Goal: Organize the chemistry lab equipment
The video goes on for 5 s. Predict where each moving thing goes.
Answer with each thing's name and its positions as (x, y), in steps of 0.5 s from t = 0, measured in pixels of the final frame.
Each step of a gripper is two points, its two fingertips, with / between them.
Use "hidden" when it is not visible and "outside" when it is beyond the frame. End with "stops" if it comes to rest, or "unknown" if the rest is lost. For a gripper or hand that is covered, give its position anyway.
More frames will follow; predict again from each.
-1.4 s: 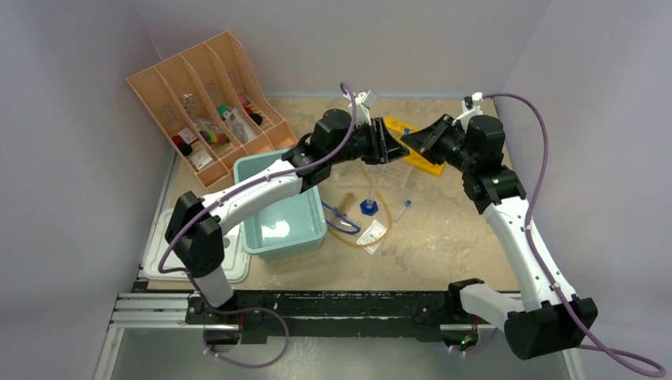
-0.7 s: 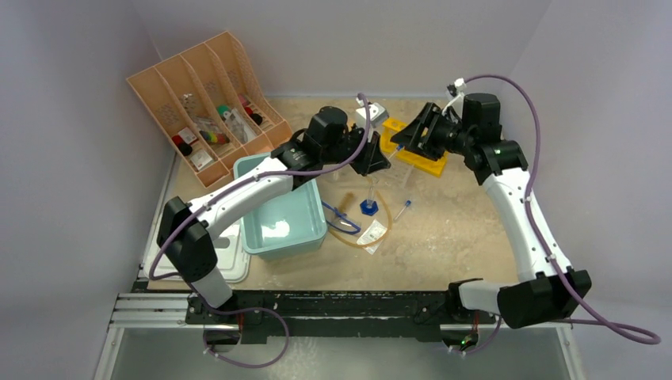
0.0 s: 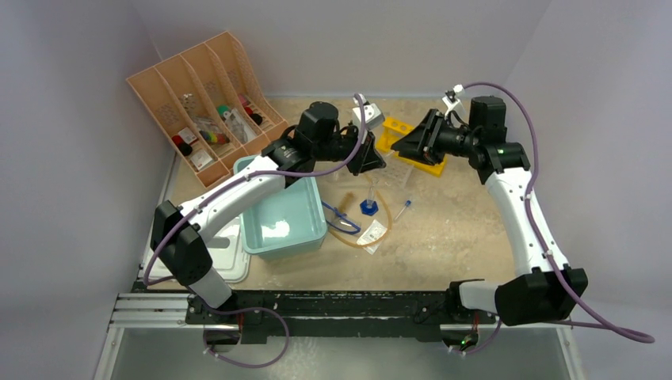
blue-capped test tube: (388, 155) hidden hidden hidden hidden hidden hidden hidden hidden (378, 167) (379, 169)
robot's left gripper: (384, 161)/(386, 163) (384, 163)/(385, 165) (349, 128)/(363, 134) (342, 117)/(358, 118) (336, 113)/(352, 114) (334, 114)/(351, 114) stops
robot's right gripper: (393, 146)/(399, 152) (394, 148)/(395, 149) (410, 137)/(412, 138) (389, 139)/(391, 138) (382, 152)/(384, 150) (378, 155)/(380, 154) (378, 158)/(380, 156) (379, 158)/(381, 156) (378, 163)/(380, 162) (378, 163)/(380, 162) (375, 169)/(387, 163)

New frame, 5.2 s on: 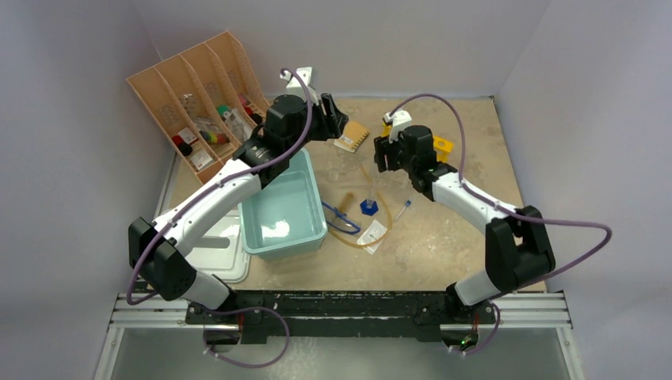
blue-capped test tube: (403, 210) (403, 210) (403, 210) hidden hidden hidden (421, 157) (414, 147) (407, 143) (401, 146) (394, 152)
robot's left gripper: (329, 117)/(346, 117) (319, 121)/(336, 121) (305, 130)/(322, 130) (303, 134)/(321, 134) (305, 135)/(323, 136) (306, 136)/(324, 136) (334, 137)/(351, 138) (383, 154)/(399, 155) (400, 155)/(406, 155) (393, 161)/(395, 162) (379, 163)/(381, 165)
robot's right gripper: (375, 156)/(393, 150) (399, 163)/(418, 165) (407, 207)/(420, 213) (400, 206)/(412, 211) (406, 207)/(413, 210) (409, 207)/(411, 208) (420, 176)/(422, 177) (413, 139)/(415, 140) (404, 141)/(405, 142) (403, 128)/(415, 136) (386, 144)/(395, 149)

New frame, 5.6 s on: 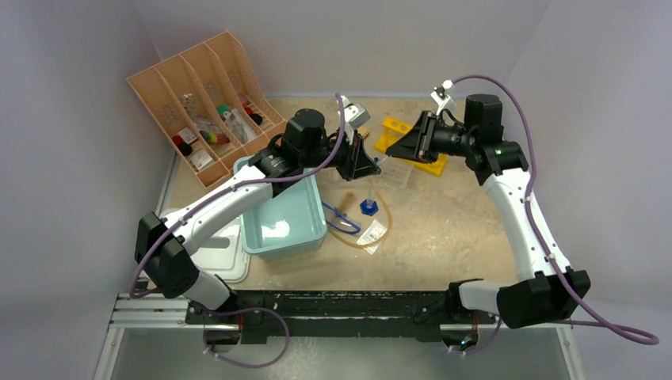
robot's left gripper: (379, 168)/(380, 169) (376, 164)/(382, 171) (335, 135)/(355, 141) (334, 134)/(355, 136) (327, 130)/(348, 131) (322, 131)/(343, 131) stops
robot's right gripper: (386, 151)/(389, 152) (387, 152)/(388, 153) (409, 135)/(412, 135) (393, 150)/(395, 149) (384, 155)/(387, 154) (384, 157)/(386, 156) (384, 160)/(386, 159) (384, 162)/(386, 161) (388, 165)/(390, 164) (389, 166)/(392, 164) (388, 161)/(402, 156)

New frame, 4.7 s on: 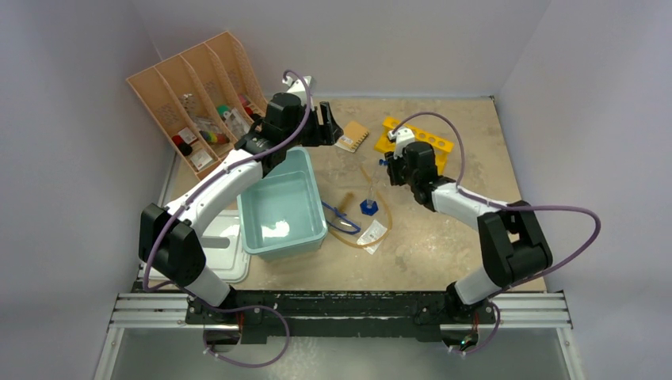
graduated cylinder with blue base: (370, 196) (370, 196) (370, 196) (370, 196) (370, 196) (370, 196) (370, 196) (369, 196) (366, 190) (351, 170) (343, 165)
robot's left gripper: (322, 131)/(342, 131) (322, 132)/(342, 132) (322, 133)/(342, 133) (322, 133)/(342, 133) (321, 131)/(341, 132) (313, 138)/(333, 138) (311, 141)/(331, 141) (310, 146)/(329, 145) (311, 147)/(330, 146) (329, 159)/(344, 163) (348, 156)/(352, 158)
robot's right gripper: (388, 170)/(396, 167) (389, 158)/(400, 154) (389, 167)/(399, 164) (390, 165)/(402, 163) (392, 159)/(406, 157) (393, 173)/(409, 171) (373, 181)/(395, 173) (367, 184)/(379, 179) (367, 173)/(371, 171) (353, 143)/(357, 141) (344, 134)/(347, 133)

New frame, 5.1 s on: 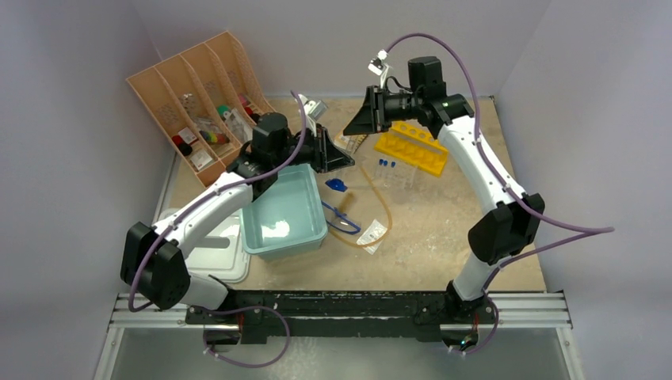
graduated cylinder with blue base: (342, 165) (312, 172) (309, 186) (306, 199) (304, 213) stops
blue-framed safety glasses: (340, 219) (340, 219) (340, 219) (340, 219) (340, 219) (340, 219) (340, 219) (340, 219) (341, 220) (346, 215) (350, 191)
robot's left gripper: (351, 158)/(352, 159) (315, 163)/(320, 163) (278, 194)/(284, 193) (298, 206)/(303, 204) (300, 209)/(307, 206) (285, 176)/(299, 172) (276, 160)/(292, 155) (273, 152)/(289, 145) (275, 150)/(291, 142) (281, 148)/(297, 140) (287, 147)/(302, 139)
robot's right gripper: (343, 133)/(346, 132) (356, 110)/(371, 114) (359, 113)/(374, 117) (365, 121)/(380, 126) (368, 125)/(382, 130) (353, 186)/(368, 186) (345, 213)/(357, 205) (339, 221)/(346, 215) (340, 225)/(343, 222) (346, 218)/(346, 218) (362, 192)/(362, 192)

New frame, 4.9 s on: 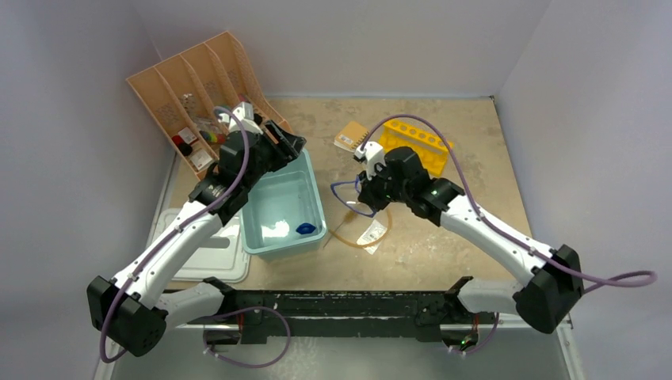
blue-framed safety glasses: (353, 197) (336, 150) (292, 171) (278, 198) (270, 205) stops
robot's left gripper: (289, 147)/(303, 139) (254, 125)/(271, 115) (196, 127)/(214, 112) (191, 144)/(209, 129) (199, 141)/(219, 127) (209, 146)/(231, 132) (263, 172)/(276, 167) (273, 188)/(278, 186) (269, 197)/(273, 196) (268, 177)/(278, 173) (262, 162)/(275, 157)
robot's right gripper: (360, 197)/(360, 197) (345, 151)/(345, 150) (292, 172)/(292, 172) (277, 196)/(278, 195) (261, 204)/(274, 203) (261, 178)/(279, 177) (314, 154)/(327, 154) (341, 157)/(354, 157) (342, 164)/(356, 164) (326, 167)/(348, 164) (324, 170)/(346, 160)

